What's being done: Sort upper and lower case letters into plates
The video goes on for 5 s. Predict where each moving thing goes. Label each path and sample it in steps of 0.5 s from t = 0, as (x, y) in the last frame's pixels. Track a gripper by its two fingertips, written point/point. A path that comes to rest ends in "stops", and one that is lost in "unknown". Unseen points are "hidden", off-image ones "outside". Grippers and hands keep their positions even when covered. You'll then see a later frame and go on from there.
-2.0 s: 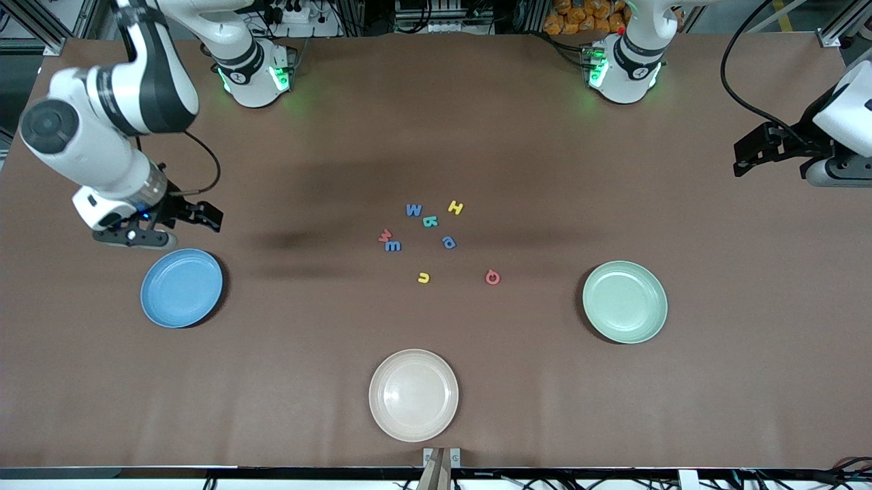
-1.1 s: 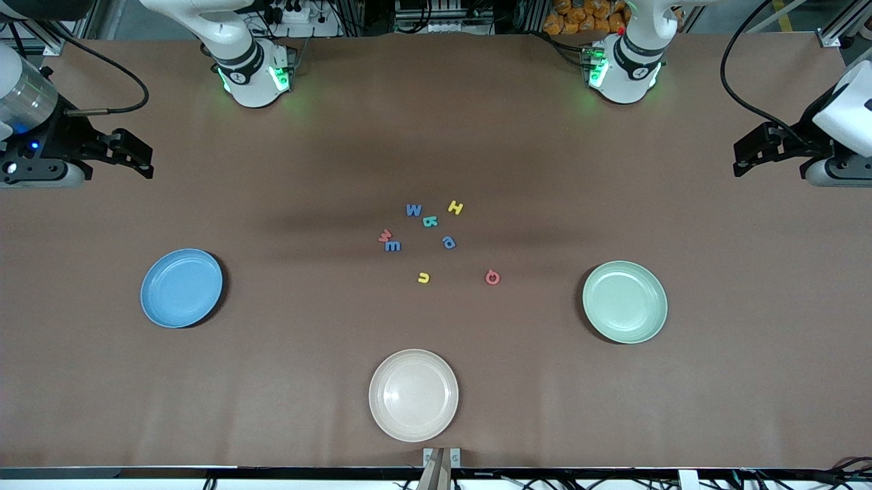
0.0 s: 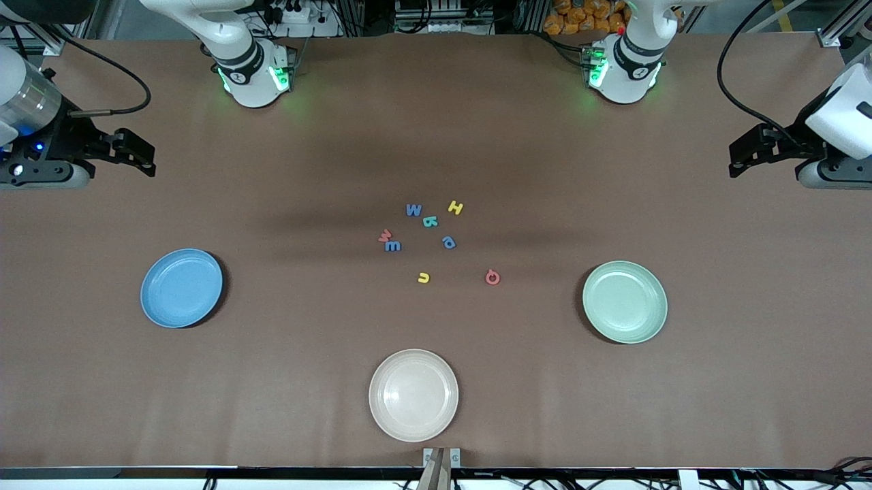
robot's left gripper: (732, 174)/(793, 176) (715, 181)/(774, 184) (598, 195)/(648, 205) (498, 223)/(542, 223) (485, 252)/(524, 250) (478, 266)/(514, 266) (479, 270)/(515, 271) (478, 274)/(510, 275) (480, 276)/(508, 278) (481, 279)/(501, 281) (481, 281)/(495, 282)
robot's right gripper: (98, 174)/(153, 172) (98, 173)/(153, 172) (99, 173)/(153, 171) (101, 173)/(155, 172) (126, 194)/(176, 193) (176, 234)/(220, 232) (228, 233)/(268, 237) (243, 236)/(281, 243) (279, 233)/(314, 247) (332, 231)/(365, 244) (359, 231)/(390, 243)

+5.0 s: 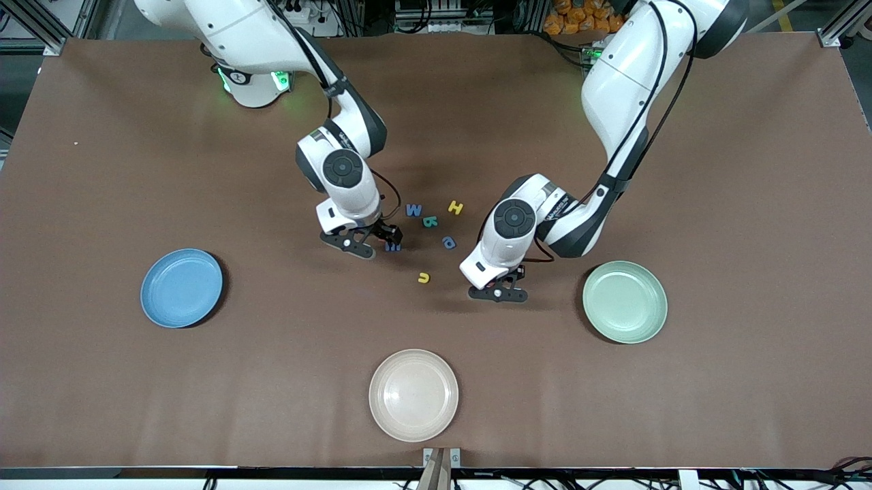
red letter w: hidden (386, 235) (385, 236) (383, 238) hidden hidden (203, 278) stops
robot's left gripper: (481, 281)/(495, 282) (512, 303)/(526, 304) (590, 315)/(606, 318) (616, 302)/(632, 305) (599, 297)/(637, 304) (535, 284)/(573, 289) (466, 255)/(502, 252) (440, 248)/(474, 242) (430, 228)/(464, 223) (435, 204)/(469, 209) (440, 193)/(470, 206)
robot's right gripper: (359, 231)/(390, 243) (366, 226)/(397, 237) (366, 230)/(396, 241) (375, 237)/(390, 243) (366, 243)/(375, 247) (278, 254)/(287, 258) (189, 266)/(201, 270) (175, 260)/(213, 269) (233, 252)/(267, 269) (266, 249)/(295, 272) (304, 247)/(326, 275)

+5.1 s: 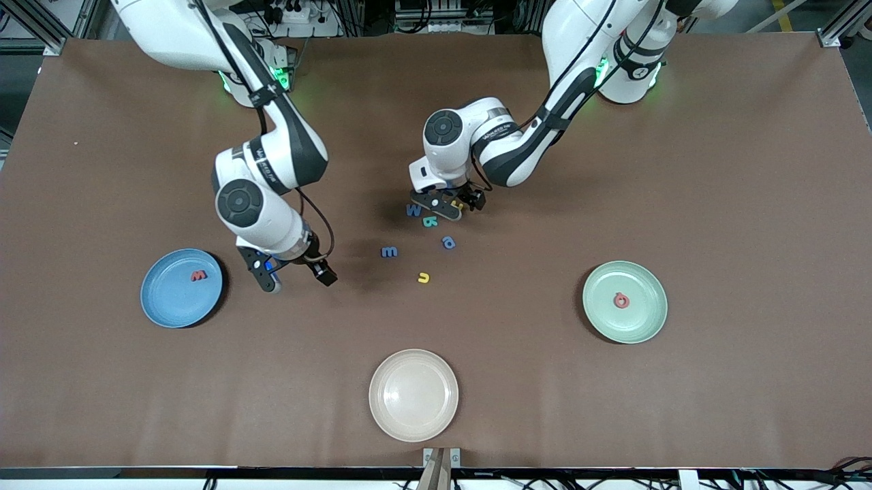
yellow letter H: (455, 208) (455, 208) (454, 207) (454, 207) hidden hidden hidden (629, 300) (634, 300) stops
robot's left gripper: (441, 193)/(470, 207) (442, 197)/(466, 210) (442, 197)/(464, 210) (448, 202)/(461, 209) (497, 227)/(508, 230) (592, 260)/(606, 264) (636, 278)/(650, 282) (623, 288)/(647, 295) (595, 284)/(633, 295) (503, 249)/(541, 252) (437, 200)/(473, 199)
robot's right gripper: (310, 247)/(330, 276) (354, 251)/(365, 285) (363, 254)/(372, 287) (373, 250)/(379, 282) (387, 237)/(393, 269) (385, 232)/(392, 263) (388, 242)/(391, 257) (365, 251)/(368, 260) (262, 264)/(267, 272) (199, 270)/(207, 276) (148, 270)/(170, 277)

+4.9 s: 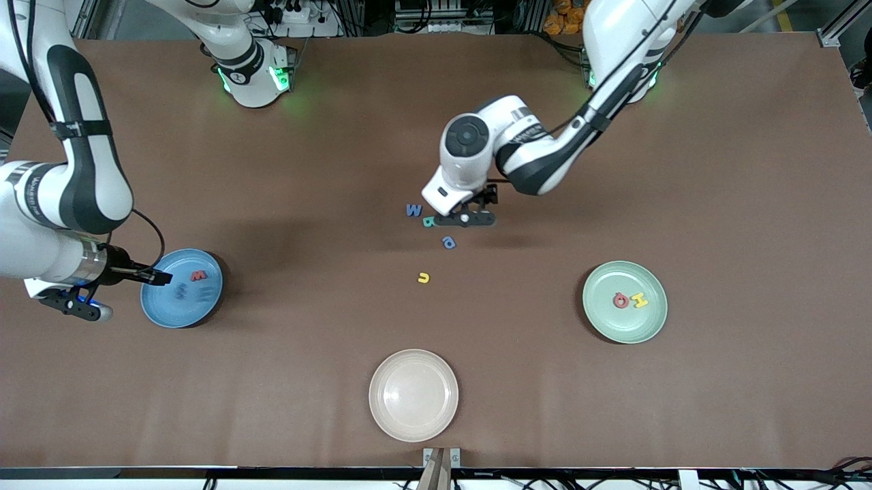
robot's left gripper: (444, 206)/(481, 205) (421, 206)/(456, 203) (413, 217)/(447, 213) (416, 220)/(449, 217) (419, 224)/(450, 220) (419, 222)/(447, 219) (423, 222)/(438, 221) (441, 247)/(455, 245) (506, 278)/(522, 278) (584, 299)/(601, 300) (613, 298)/(629, 301)
robot's right gripper: (152, 272)/(169, 278) (170, 267)/(205, 278) (212, 261)/(246, 278) (250, 266)/(281, 286) (282, 271)/(311, 294) (305, 271)/(332, 295) (305, 273)/(332, 297) (308, 274)/(335, 298) (346, 265)/(378, 280) (394, 242)/(431, 244) (424, 265)/(456, 249)

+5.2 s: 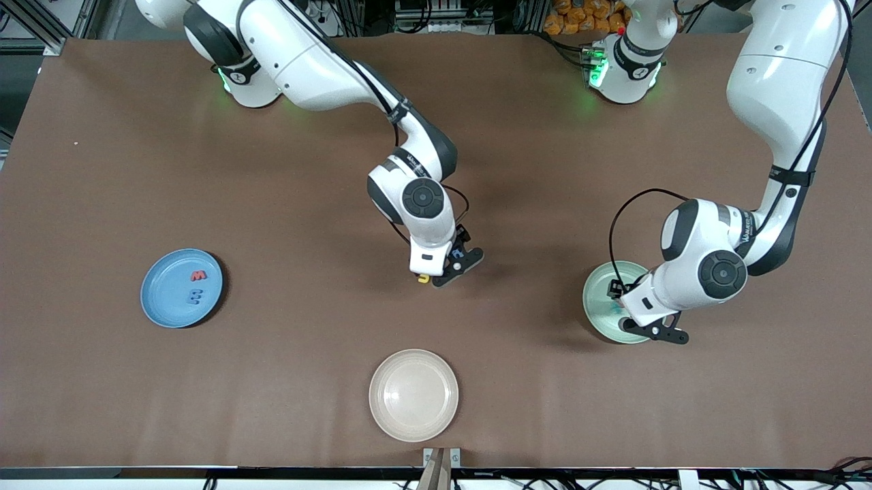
robot's left gripper: (614, 297)/(637, 302) (592, 290)/(630, 300) (557, 274)/(596, 282) (555, 266)/(595, 273) (554, 260)/(595, 267) (554, 259)/(595, 267) (554, 258)/(595, 266) (514, 242)/(555, 247) (432, 214)/(470, 221) (394, 194)/(428, 203) (395, 200)/(428, 201)
robot's right gripper: (427, 269)/(456, 250) (443, 257)/(467, 234) (436, 268)/(460, 245) (443, 274)/(466, 251) (440, 272)/(464, 249) (445, 269)/(463, 251) (445, 264)/(452, 258) (379, 286)/(388, 281) (271, 299)/(283, 297) (202, 304)/(214, 302) (186, 303)/(198, 299)

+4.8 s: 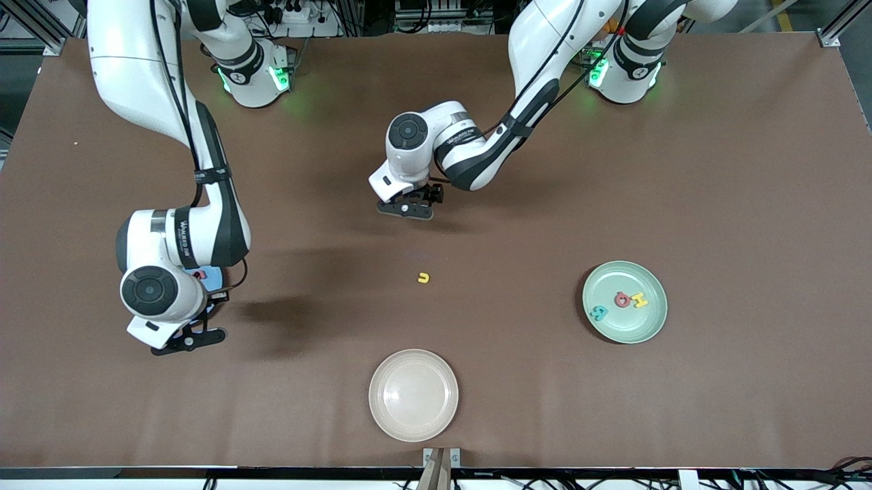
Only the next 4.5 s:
robot's left gripper: (394, 197)/(427, 202) (395, 200)/(428, 198) (399, 201)/(431, 199) (403, 208)/(434, 208) (404, 209)/(428, 209) (406, 211)/(421, 211) (432, 252)/(449, 251) (555, 296)/(573, 298) (614, 305)/(631, 309) (617, 307)/(659, 315)
robot's right gripper: (194, 304)/(206, 302) (145, 310)/(163, 303) (148, 312)/(190, 301) (170, 316)/(212, 311) (200, 315)/(241, 315) (232, 311)/(272, 315) (272, 303)/(310, 309) (354, 274)/(389, 285) (405, 257)/(439, 270) (404, 269)/(437, 280)

